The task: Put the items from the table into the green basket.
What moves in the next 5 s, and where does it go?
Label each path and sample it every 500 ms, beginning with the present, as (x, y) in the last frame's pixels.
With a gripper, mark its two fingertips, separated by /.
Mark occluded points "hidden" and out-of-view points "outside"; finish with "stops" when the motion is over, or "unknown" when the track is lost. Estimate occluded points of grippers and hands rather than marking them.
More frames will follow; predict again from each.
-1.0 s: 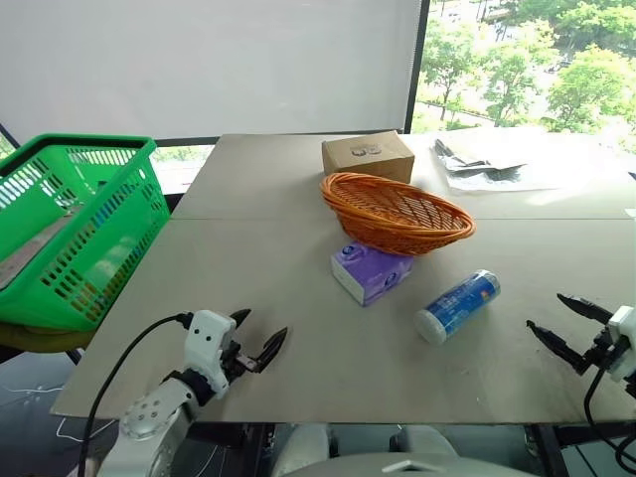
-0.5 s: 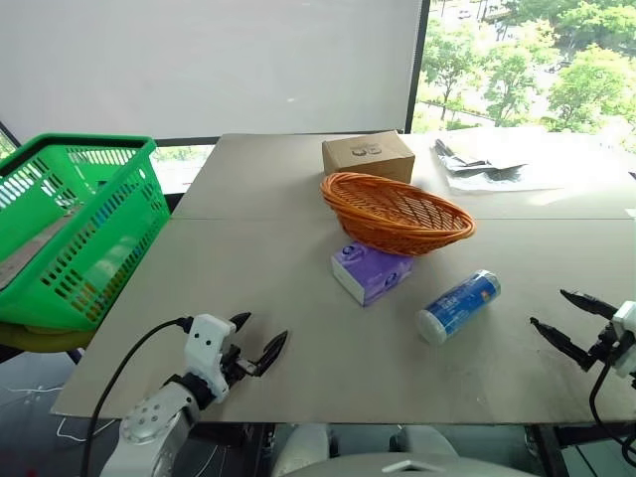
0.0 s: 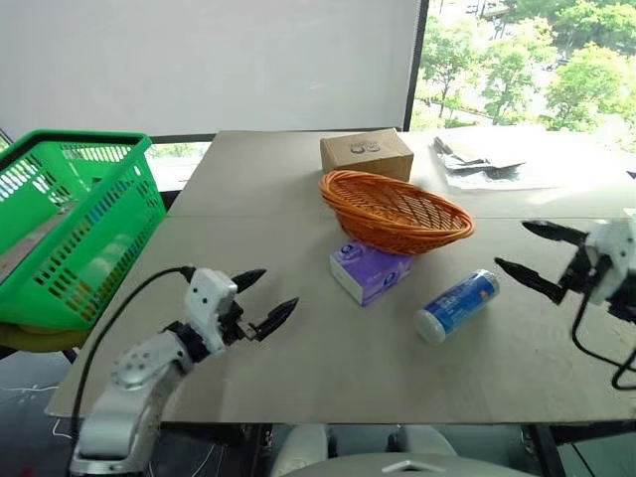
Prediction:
orange wicker basket: (396, 212) (409, 205) (474, 166) (563, 142) (561, 187) (542, 182) (537, 180) (560, 186) (587, 201) (566, 193) (533, 183)
purple tissue pack: (372, 264) (380, 264) (383, 264) (384, 264) (384, 263) (373, 260) (307, 226) (53, 123) (58, 157) hidden (26, 244)
blue cylindrical package with white ends: (457, 307) (467, 310) (468, 311) (470, 311) (468, 310) (456, 304) (453, 303) (467, 310) (485, 319) (472, 312) (452, 303)
left gripper: (266, 269)/(298, 298) (267, 251)/(288, 297) (284, 242)/(306, 288) (308, 228)/(333, 267) (340, 234)/(369, 258) (358, 238)/(379, 251) (290, 208)/(302, 209) (30, 106)/(40, 107) (54, 136)/(66, 132) (193, 173)/(215, 175) (397, 258)/(414, 280)
right gripper: (522, 223)/(495, 259) (451, 202)/(435, 237) (495, 178)/(478, 198) (541, 166)/(527, 197) (497, 248)/(482, 290) (495, 257)/(481, 306) (489, 224)/(469, 272) (442, 160)/(422, 207) (438, 166)/(418, 213) (482, 205)/(459, 246) (533, 260)/(509, 300)

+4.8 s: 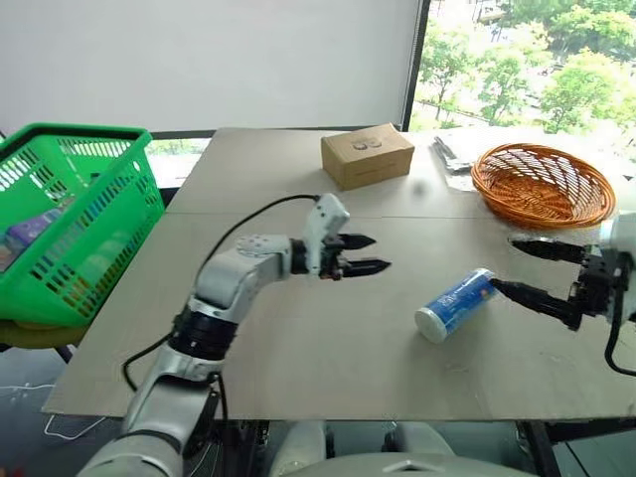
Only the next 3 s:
orange wicker basket: (543, 186) (519, 180) (511, 178) (504, 177) (525, 180) (553, 188) (572, 193)
purple tissue pack: (35, 235) (12, 258) (8, 260) (4, 262) (18, 245) (37, 225) (55, 209)
blue cylindrical package with white ends: (457, 305) (445, 301) (444, 295) (442, 288) (306, 229) (175, 205) hidden
left gripper: (376, 241)/(391, 263) (429, 285)/(448, 304) (430, 285)/(445, 300) (430, 284)/(441, 296) (287, 222)/(302, 227) (143, 187)/(166, 188) (25, 159)/(57, 157)
right gripper: (511, 242)/(490, 281) (565, 286)/(539, 328) (558, 280)/(530, 323) (550, 274)/(522, 318) (494, 228)/(469, 272) (445, 192)/(420, 238) (406, 164)/(382, 211)

